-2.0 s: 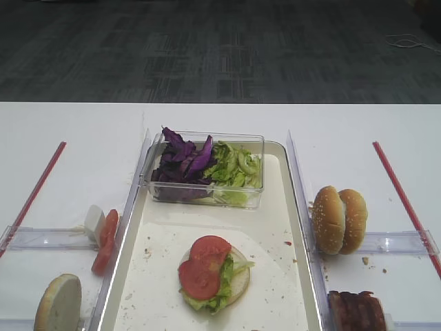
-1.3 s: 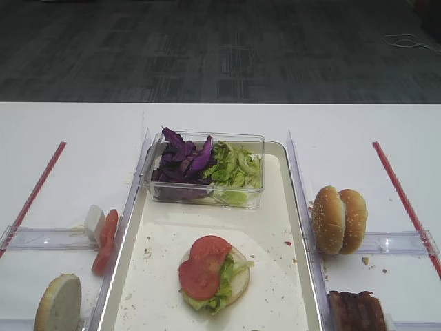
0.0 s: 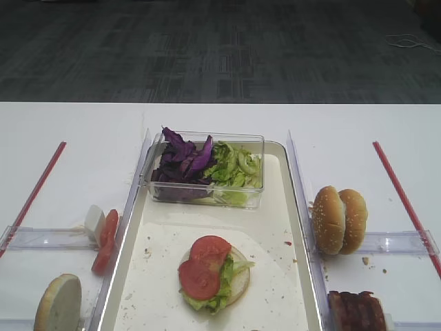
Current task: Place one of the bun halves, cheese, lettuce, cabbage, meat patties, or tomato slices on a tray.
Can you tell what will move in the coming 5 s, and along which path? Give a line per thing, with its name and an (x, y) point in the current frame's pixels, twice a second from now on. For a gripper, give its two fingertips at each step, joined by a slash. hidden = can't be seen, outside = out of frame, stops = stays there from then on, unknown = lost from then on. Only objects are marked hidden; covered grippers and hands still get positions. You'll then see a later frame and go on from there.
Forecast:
black robot gripper: outside outside outside outside outside outside (32, 146)/(78, 148) (139, 150)/(177, 162) (172, 146)/(210, 162) (171, 163)/(203, 175) (172, 175)/(195, 182)

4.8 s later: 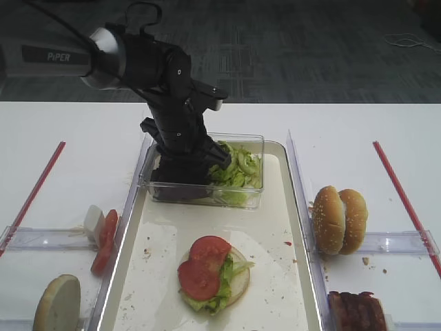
purple cabbage leaf: hidden (192, 158) (185, 154) (175, 148) (166, 142) (159, 137) (132, 172) (153, 189) (209, 222) (213, 241) (210, 250)
black robot gripper: (170, 175)/(198, 183) (176, 175)/(190, 180) (175, 171)/(183, 175) (168, 165)/(176, 169) (162, 158)/(169, 163) (154, 153)/(161, 157) (126, 189)/(134, 194) (146, 207)/(155, 212) (199, 243)/(208, 249) (202, 258)/(211, 264) (200, 266)/(209, 272)

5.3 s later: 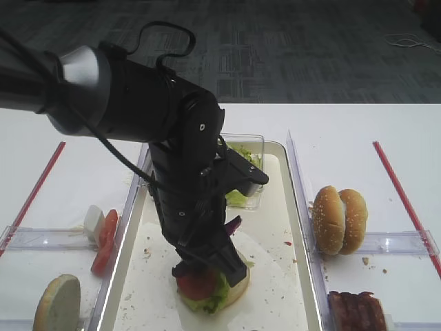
purple cabbage leaf: (205, 250) (218, 274) stops
black robot gripper: (195, 266)/(204, 272) (193, 270)/(217, 288) (192, 258)/(223, 285) (194, 231)/(227, 260) (121, 178)/(162, 199) (5, 159)/(38, 164) outside outside outside outside outside

